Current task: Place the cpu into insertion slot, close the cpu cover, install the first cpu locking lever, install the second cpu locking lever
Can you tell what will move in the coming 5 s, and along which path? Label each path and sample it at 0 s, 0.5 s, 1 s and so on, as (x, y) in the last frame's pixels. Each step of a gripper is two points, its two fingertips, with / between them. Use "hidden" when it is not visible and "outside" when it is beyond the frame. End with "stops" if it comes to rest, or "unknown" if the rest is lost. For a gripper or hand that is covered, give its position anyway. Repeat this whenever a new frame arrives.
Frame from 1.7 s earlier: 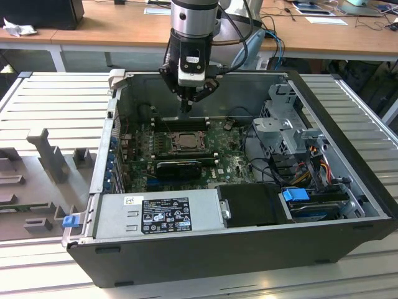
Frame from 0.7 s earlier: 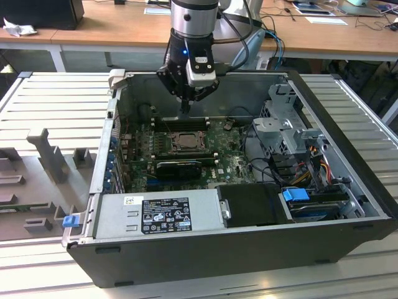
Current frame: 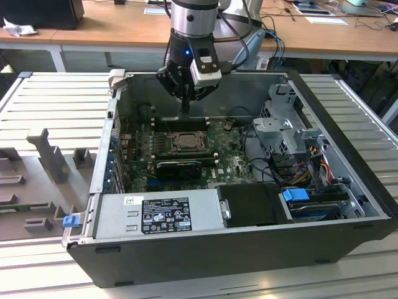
gripper: (185, 113)/(185, 112) (185, 113)/(185, 113) (185, 113)/(185, 113) (185, 113)/(185, 113) (185, 113)/(185, 113) (184, 113)/(184, 113) (181, 113)/(181, 113) (179, 116)/(179, 116) (179, 119)/(179, 119) (177, 119)/(177, 119) (175, 119)/(175, 119)

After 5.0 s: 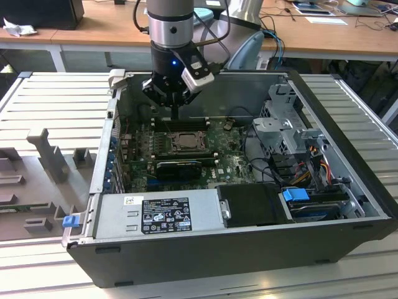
gripper: (175, 119)/(175, 119) (172, 120)/(171, 120) (164, 122)/(164, 122) (163, 123)/(163, 123) (163, 123)/(163, 123) (162, 123)/(162, 124) (161, 124)/(161, 124) (160, 124)/(160, 124) (158, 122)/(157, 122) (155, 121)/(155, 121) (156, 118)/(156, 118)

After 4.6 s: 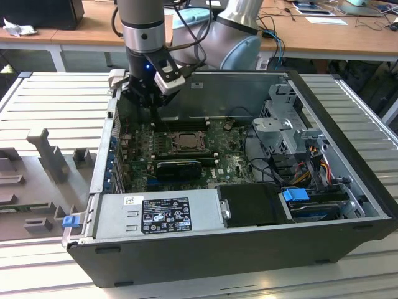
metal cpu locking lever: (167, 125) (167, 124) (170, 124) (176, 125) (182, 126) stops
gripper: (155, 120)/(155, 120) (157, 118)/(157, 118) (161, 118)/(161, 118) (166, 118)/(166, 118) (171, 118)/(170, 118) (174, 118)/(173, 118) (175, 118)/(174, 118) (176, 118)/(176, 118) (177, 118)/(177, 118) (181, 118)/(181, 118) (182, 117)/(182, 117)

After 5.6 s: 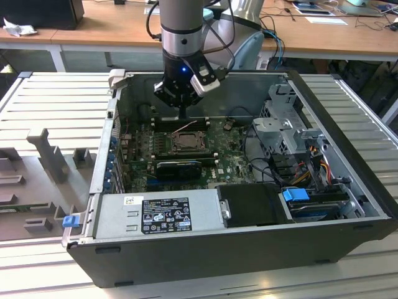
gripper: (183, 118)/(182, 118) (183, 118)/(182, 118) (183, 120)/(182, 120) (183, 121)/(183, 121) (184, 121)/(184, 121) (184, 121)/(184, 121) (185, 120)/(185, 120) (186, 122)/(186, 122) (187, 123)/(187, 123) (189, 123)/(189, 123) (190, 125)/(190, 125)

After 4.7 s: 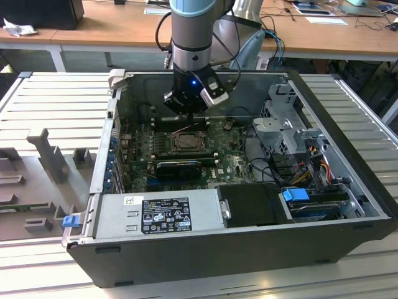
gripper: (190, 124)/(189, 124) (191, 125)/(191, 125) (192, 127)/(192, 127) (192, 128)/(192, 128) (192, 129)/(192, 129) (192, 130)/(192, 130) (192, 132)/(192, 132) (192, 130)/(192, 130) (192, 127)/(192, 127) stops

